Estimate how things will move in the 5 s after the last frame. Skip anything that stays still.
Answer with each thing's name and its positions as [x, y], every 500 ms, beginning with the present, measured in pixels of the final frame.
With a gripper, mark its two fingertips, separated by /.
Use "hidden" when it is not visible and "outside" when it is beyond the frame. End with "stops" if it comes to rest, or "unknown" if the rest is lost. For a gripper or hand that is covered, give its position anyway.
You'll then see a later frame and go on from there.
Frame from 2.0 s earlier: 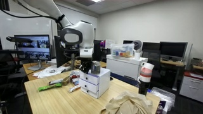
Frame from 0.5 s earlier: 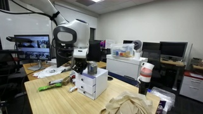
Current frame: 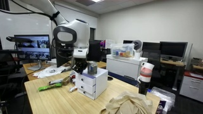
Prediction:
white drawer with black knob: [90, 76] [90, 76] [89, 77] [88, 77] [88, 78] [88, 78] [86, 79] [85, 81] [83, 82] [81, 83] [80, 83]
gripper: [80, 76]/[80, 76] [81, 77]/[81, 77] [82, 78]/[82, 78] [80, 79]/[80, 79] [80, 79]/[80, 79] [84, 81]/[84, 81] [84, 83]/[84, 83] [82, 84]/[82, 84] [78, 86]/[78, 86] [74, 88]/[74, 88] [83, 78]/[83, 78]

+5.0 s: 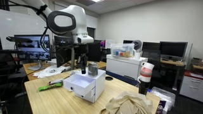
white drawer with black knob: [80, 83] [80, 83] [80, 83] [80, 83] [80, 83] [81, 83] [84, 85] stops
gripper: [83, 78]/[83, 78] [80, 60]/[80, 60] [73, 61]/[73, 61] [68, 70]/[67, 69] [68, 77]/[65, 74] [74, 79]/[69, 75] [75, 81]/[71, 77] [76, 80]/[72, 77] [74, 82]/[71, 79] [75, 85]/[72, 81] [76, 86]/[73, 82]

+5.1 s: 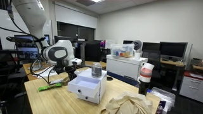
white and orange snack bar: hidden hidden hidden hidden hidden hidden hidden [71, 83] [70, 80] [71, 77] [71, 71]
gripper: [76, 86]/[72, 82] [77, 87]/[74, 83] [77, 89]/[74, 84] [76, 90]/[74, 84] [77, 90]/[75, 86] [77, 89]/[76, 87] [73, 91]/[72, 89] [71, 87]/[70, 84] [70, 82]/[69, 80] [71, 78]/[70, 76] [70, 74]/[69, 72]

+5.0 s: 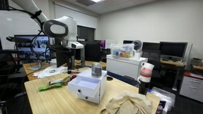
white and orange snack bar: [71, 71] [69, 68] [66, 66] [67, 70] [73, 77] [77, 83] [82, 82] [84, 81] [85, 81] [85, 83] [85, 85]
gripper: [70, 74]/[69, 72] [66, 70]/[66, 67] [64, 69]/[66, 67] [65, 73]/[68, 70] [70, 80]/[73, 77] [75, 86]/[78, 82] [80, 85]/[83, 82] [84, 83]/[87, 79] [83, 82]/[86, 79] [82, 84]/[86, 79] [81, 82]/[87, 75]

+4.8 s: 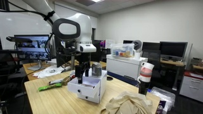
white drawer with black knob: [84, 85] [84, 85] [84, 85] [84, 85] [84, 85] [84, 85] [84, 85] [84, 85] [84, 85] [85, 84] [88, 82]
gripper: [81, 83]/[87, 77] [82, 78]/[86, 73] [73, 78]/[75, 77] [66, 81]/[66, 81] [62, 86]/[62, 86] [64, 90]/[64, 90] [68, 93]/[68, 93] [72, 95]/[72, 95] [77, 94]/[77, 94] [81, 92]/[81, 92] [85, 88]/[85, 88]

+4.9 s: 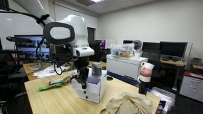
white drawer with black knob: [87, 82] [89, 80] [91, 79] [93, 77] stops
silver drink can: [96, 70] [97, 70] [99, 69] [101, 68] stops
gripper: [84, 89]/[84, 89] [88, 85]/[88, 85] [91, 83]/[91, 83] [93, 80]/[93, 80] [95, 79]/[95, 79] [93, 79]/[93, 79] [92, 80]/[92, 80] [91, 79]/[91, 79] [87, 73]/[88, 73] [80, 67]/[80, 67] [79, 59]/[80, 57]

